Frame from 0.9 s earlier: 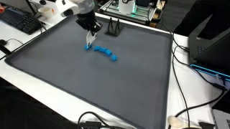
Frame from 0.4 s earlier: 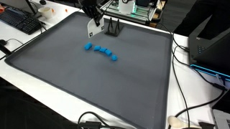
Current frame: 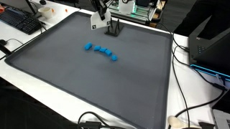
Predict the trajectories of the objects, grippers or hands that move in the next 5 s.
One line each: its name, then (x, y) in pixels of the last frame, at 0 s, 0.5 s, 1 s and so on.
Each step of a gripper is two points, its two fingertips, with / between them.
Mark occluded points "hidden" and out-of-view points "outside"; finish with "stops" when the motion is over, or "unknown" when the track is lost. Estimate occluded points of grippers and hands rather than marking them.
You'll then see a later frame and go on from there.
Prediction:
white dough scraper: (100, 20) (109, 19) (112, 22) (113, 23) (112, 25) (111, 26) (111, 26) stops
gripper: (102, 19)/(103, 19) (110, 19)/(111, 19) (114, 21)/(114, 22) (115, 23)/(115, 23) (114, 25)/(114, 25) (113, 25)/(112, 25) (112, 26)/(112, 26) stops

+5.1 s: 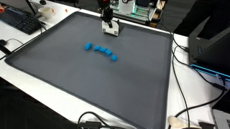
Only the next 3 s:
gripper: (112, 27)/(111, 27) (112, 27)/(111, 28) (112, 24)/(108, 28) (109, 17)/(104, 23) (104, 6)/(102, 11) outside outside/(114, 0)

